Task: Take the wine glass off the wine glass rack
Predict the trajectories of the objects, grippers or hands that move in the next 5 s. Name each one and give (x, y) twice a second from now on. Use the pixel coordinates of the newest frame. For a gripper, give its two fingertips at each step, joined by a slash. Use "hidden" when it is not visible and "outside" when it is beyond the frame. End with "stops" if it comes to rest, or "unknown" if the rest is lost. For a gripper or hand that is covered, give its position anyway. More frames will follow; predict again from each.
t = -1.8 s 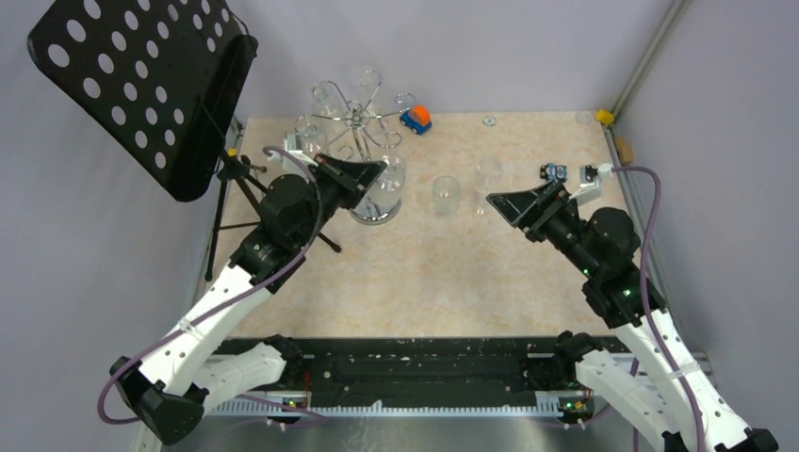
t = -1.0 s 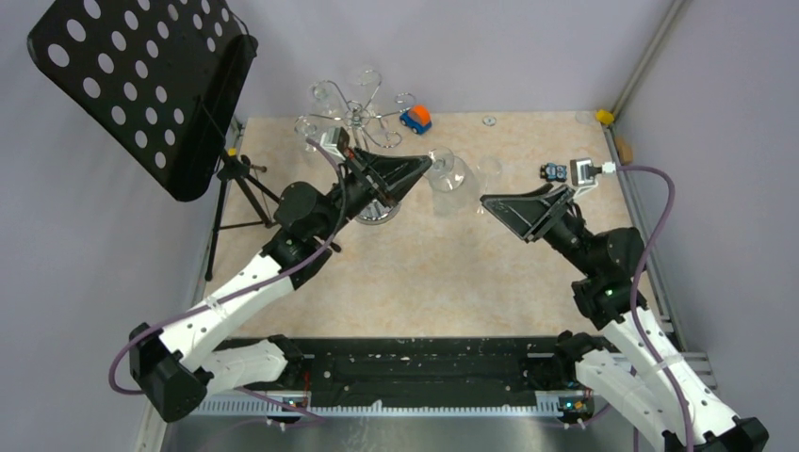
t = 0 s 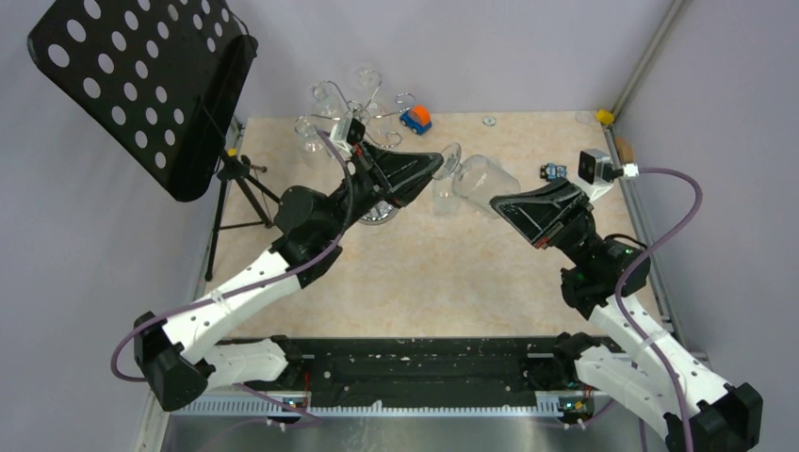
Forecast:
short-stemmed clear goblet: (478, 180) (494, 161) hidden (540, 189) (532, 195) (526, 200) stops
robot's left gripper: (442, 156)/(440, 154) (433, 162)/(432, 157) (409, 169)/(437, 177) (390, 177)/(422, 188) (378, 173)/(412, 186) (370, 170)/(405, 182) (350, 132)/(395, 142) (340, 99)/(380, 93) (328, 106)/(356, 95) (280, 129)/(311, 112) (283, 141)/(308, 127)
robot's right gripper: (495, 198)/(494, 197) (499, 176)/(499, 176) (523, 161)/(525, 161) (530, 188)/(531, 188) (513, 198)/(514, 198) (517, 203)/(518, 203) (511, 200)/(518, 200) (510, 183)/(521, 184) (519, 165)/(531, 167) (517, 174)/(529, 176) (517, 177)/(529, 179)

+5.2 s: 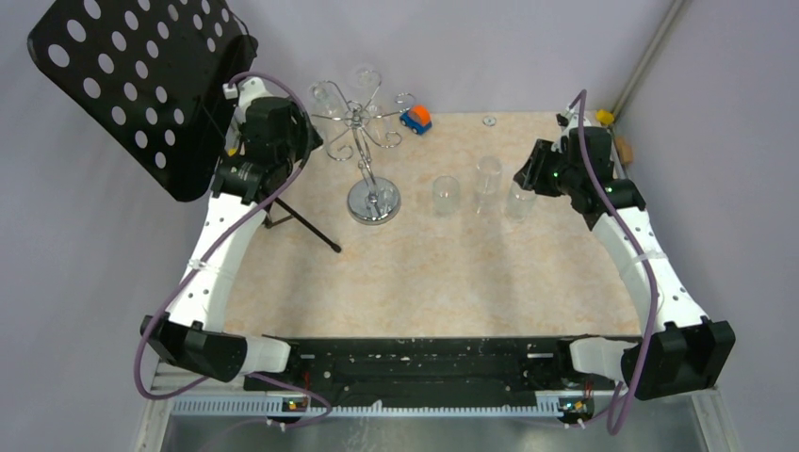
black perforated music stand: (162, 110) (162, 110) (162, 110) (162, 110) (162, 110) (162, 110) (151, 115) (140, 119) stops
robot's left gripper: (286, 146)/(311, 131) (288, 140)/(308, 126) (295, 132)/(302, 127) (301, 123)/(301, 123) (298, 124)/(298, 124) (296, 116)/(296, 116) (292, 117)/(292, 117) (290, 116)/(290, 116) (288, 112)/(288, 112) (289, 107)/(289, 107) (284, 111)/(284, 111)

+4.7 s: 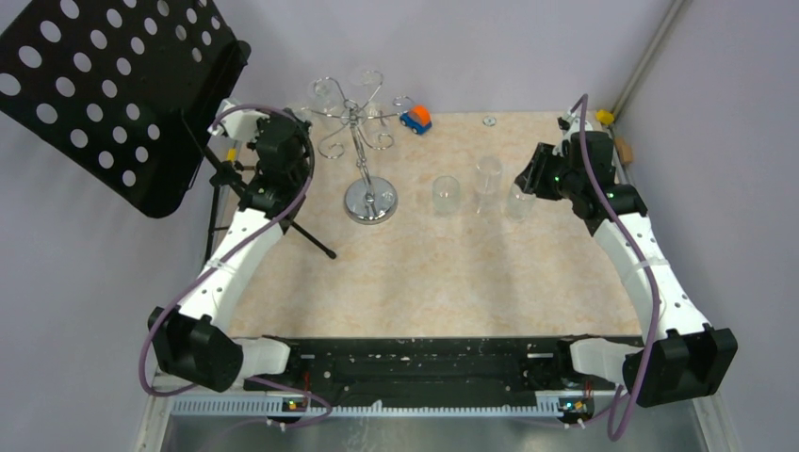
short-stemmed clear goblet: (301, 125) hidden hidden (318, 123) (321, 129) (315, 148) (309, 166) (330, 185) (373, 175) (420, 165) (440, 160)
robot's left gripper: (285, 111)/(285, 111) (285, 107)/(285, 107) (296, 101)/(296, 101) (306, 110)/(306, 110) (310, 117)/(310, 117) (305, 128)/(305, 128) (298, 145)/(298, 145) (320, 169)/(320, 169) (359, 154)/(359, 154) (399, 136)/(399, 136) (415, 126)/(415, 126)
robot's right gripper: (518, 179)/(530, 181) (518, 179)/(529, 181) (518, 178)/(530, 180) (518, 179)/(530, 181) (514, 178)/(531, 181) (508, 176)/(529, 180) (500, 177)/(519, 180) (468, 191)/(485, 192) (456, 196)/(458, 194) (467, 183)/(460, 177) (473, 181)/(464, 173)

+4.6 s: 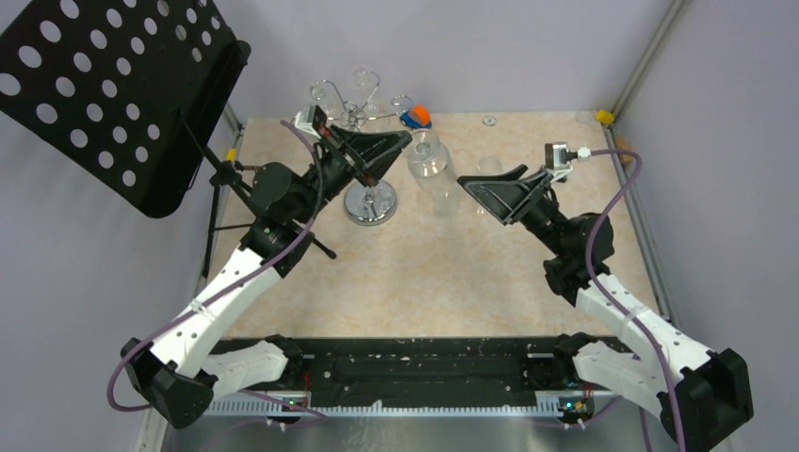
short-stemmed clear goblet: (431, 162) (444, 159) (458, 155) (474, 170) (494, 198) (513, 226) (521, 239) stops
robot's left gripper: (408, 132)/(408, 132) (415, 124)/(415, 124) (424, 123)/(424, 123) (416, 132)/(410, 117) (355, 126)/(388, 127) (345, 129)/(385, 132) (339, 123)/(378, 124) (332, 104)/(371, 102) (319, 88)/(349, 74) (346, 92)/(360, 81) (337, 89)/(347, 76)
robot's right gripper: (467, 182)/(460, 177) (478, 182)/(467, 172) (480, 173)/(477, 171) (483, 162)/(483, 161) (517, 175)/(518, 175) (511, 230)/(512, 229) (513, 244)/(514, 244) (511, 243)/(519, 242) (518, 208)/(533, 208) (522, 194)/(536, 196) (517, 197)/(531, 199)

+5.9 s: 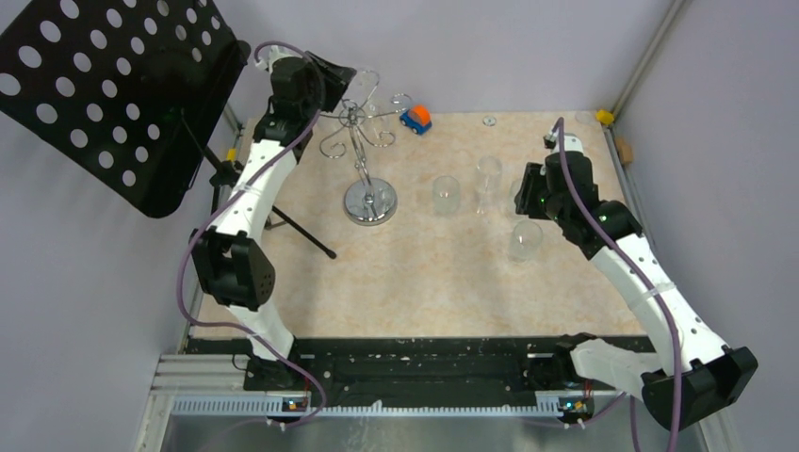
tall long-stemmed wine glass: (366, 96) (366, 96) (366, 96) (364, 95) (363, 95) (361, 94) (356, 90) (354, 79) (363, 64) (399, 60) (449, 94)
robot's left gripper: (344, 85)/(352, 72) (355, 80)/(356, 78) (357, 76)/(357, 76) (360, 66)/(360, 66) (362, 69)/(362, 69) (348, 74)/(348, 74) (341, 72)/(341, 72) (342, 61)/(342, 61) (351, 40)/(351, 40) (389, 44)/(389, 44) (437, 74)/(437, 74)
robot's right gripper: (519, 197)/(532, 199) (519, 199)/(532, 200) (519, 199)/(531, 200) (518, 200)/(530, 201) (516, 200)/(528, 201) (514, 199)/(526, 200) (516, 198)/(529, 199) (516, 198)/(528, 199) (516, 197)/(528, 198) (508, 196)/(527, 197) (497, 182)/(519, 176)

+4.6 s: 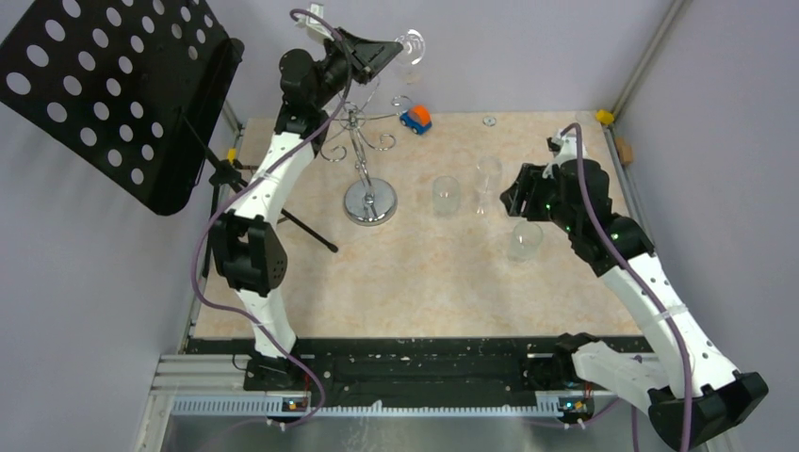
tall long-stemmed wine glass: (409, 59) (454, 111) (466, 165) (464, 188) (471, 196) (485, 185) (509, 165) (501, 162) (500, 162) (499, 149) (498, 137)
robot's left gripper: (400, 44)/(400, 44) (448, 93)/(448, 93) (454, 150)/(454, 150) (451, 170)/(451, 170) (454, 176)/(454, 176) (445, 174)/(444, 162) (454, 184)/(452, 166) (469, 178)/(465, 166) (467, 162)/(467, 162) (468, 155)/(468, 155) (470, 140)/(470, 140)
robot's right gripper: (504, 194)/(525, 195) (495, 174)/(516, 164) (477, 180)/(490, 161) (457, 202)/(464, 180) (452, 199)/(453, 196) (480, 161)/(482, 159) (521, 136)/(522, 136) (514, 137)/(514, 137) (520, 139)/(519, 139) (525, 144)/(524, 141) (527, 158)/(529, 156)

